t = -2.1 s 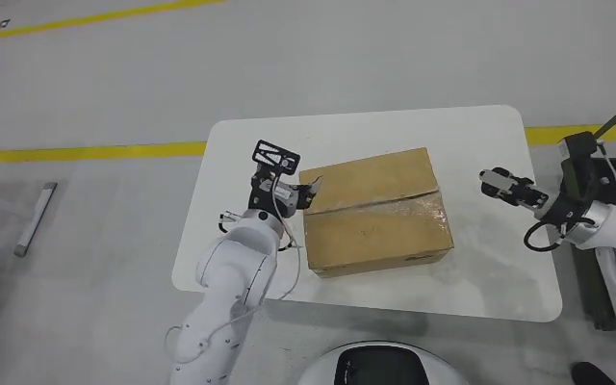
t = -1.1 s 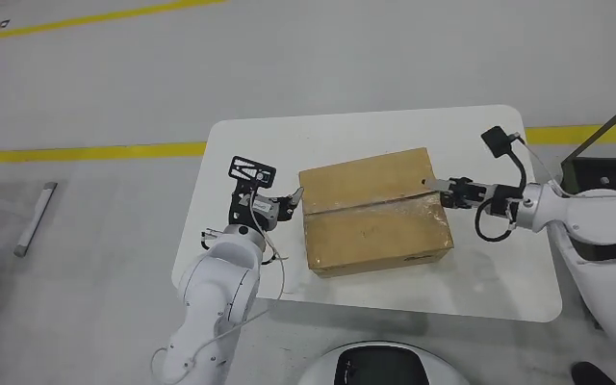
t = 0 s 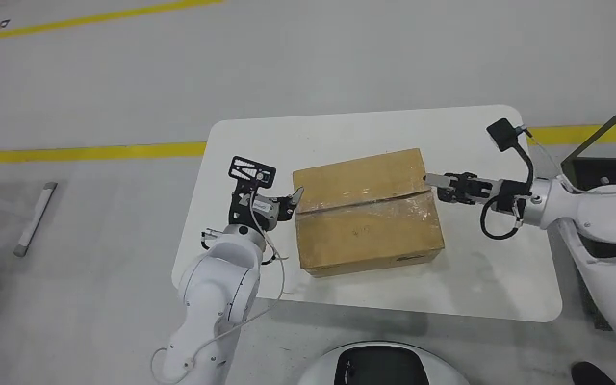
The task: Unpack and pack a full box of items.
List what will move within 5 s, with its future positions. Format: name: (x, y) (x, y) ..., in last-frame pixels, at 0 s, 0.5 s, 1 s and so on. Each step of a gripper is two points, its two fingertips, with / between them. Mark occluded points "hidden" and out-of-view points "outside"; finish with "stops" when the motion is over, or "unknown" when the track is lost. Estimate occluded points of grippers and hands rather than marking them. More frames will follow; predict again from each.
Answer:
brown cardboard box: (367, 214) (367, 214) (367, 214) (367, 214) (350, 218) stops
robot's right gripper: (423, 179)/(439, 188) (411, 187)/(429, 195) (412, 188)/(431, 196) (405, 189)/(425, 196) (396, 198)/(406, 201) (396, 195)/(409, 196) (390, 209)/(410, 213) (375, 214)/(402, 215) (360, 216)/(387, 216) (357, 213)/(358, 213) (376, 198)/(377, 198)

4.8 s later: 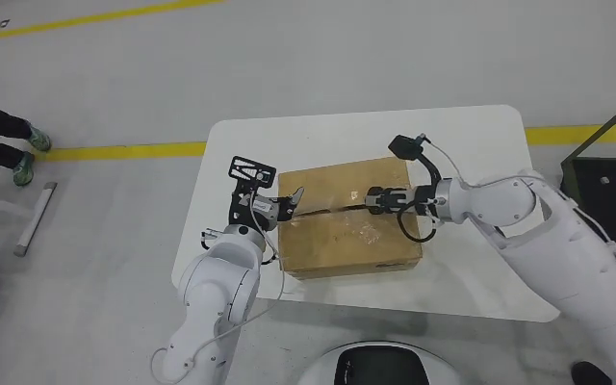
robot's right gripper: (363, 202)/(364, 202) (367, 214)/(382, 211) (369, 231)/(386, 227) (374, 237)/(389, 234) (380, 237)/(383, 236) (382, 221)/(382, 221) (394, 219)/(397, 218) (378, 234)/(392, 231) (376, 239)/(381, 238) (386, 220)/(386, 220) (409, 207)/(409, 207)

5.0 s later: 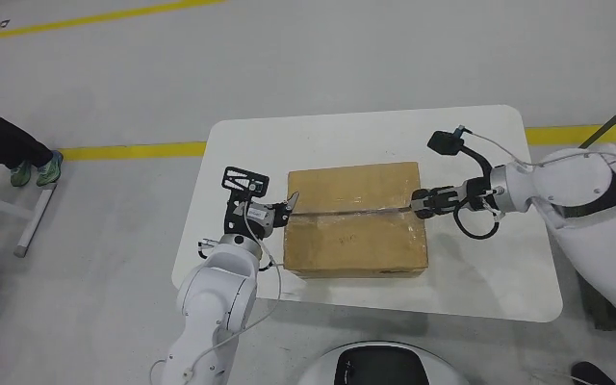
robot's left gripper: (238, 179)/(302, 198) (238, 179)/(301, 198) (253, 175)/(313, 198) (313, 194)/(315, 195) (325, 202)/(325, 202) (327, 204)/(328, 204) (334, 202)/(335, 202) (339, 206)/(339, 206) (340, 205)/(340, 206) (344, 204)/(345, 205) (295, 176)/(343, 206)
robot's right gripper: (409, 207)/(409, 207) (400, 211)/(400, 211) (395, 206)/(395, 206) (399, 204)/(399, 204) (400, 205)/(400, 205) (402, 205)/(402, 205) (404, 205)/(405, 206) (405, 206)/(406, 206) (401, 204)/(411, 209) (410, 189)/(425, 196) (424, 173)/(424, 173)

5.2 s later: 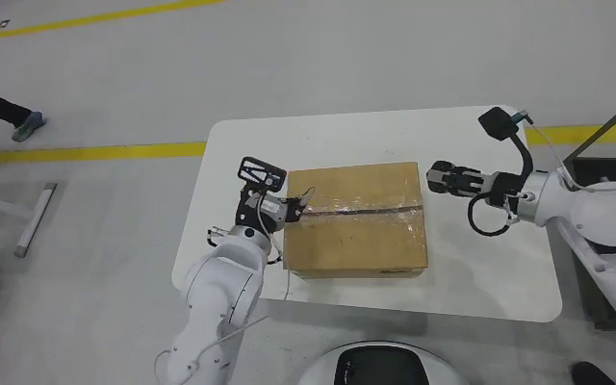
robot's left gripper: (253, 167)/(317, 193) (189, 168)/(262, 175) (194, 168)/(267, 176) (155, 182)/(231, 179) (168, 183)/(242, 184) (183, 171)/(255, 177) (189, 165)/(261, 172) (193, 163)/(264, 171) (197, 163)/(267, 171) (194, 162)/(265, 170) (171, 164)/(245, 167)
robot's right gripper: (424, 175)/(424, 175) (391, 184)/(391, 183) (364, 200)/(365, 200) (326, 212)/(326, 212) (314, 204)/(314, 204) (334, 204)/(334, 204) (353, 204)/(354, 204) (385, 201)/(386, 201) (421, 197)/(421, 197) (433, 185)/(434, 185) (318, 193)/(318, 192)

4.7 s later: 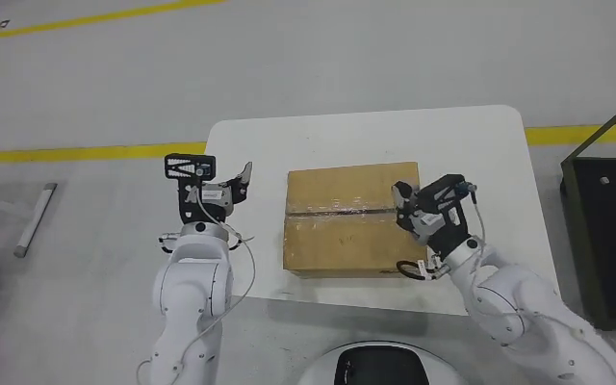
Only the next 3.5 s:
robot's left gripper: (183, 162)/(255, 167) (172, 166)/(246, 169) (182, 165)/(255, 170) (188, 163)/(260, 169) (220, 148)/(299, 172) (263, 181)/(332, 215) (244, 183)/(312, 204) (244, 183)/(312, 204)
robot's right gripper: (389, 188)/(390, 187) (309, 197)/(310, 197) (348, 196)/(349, 196) (397, 193)/(397, 193) (494, 166)/(495, 166) (554, 207)/(555, 206) (527, 215)/(580, 205) (512, 225)/(603, 209)

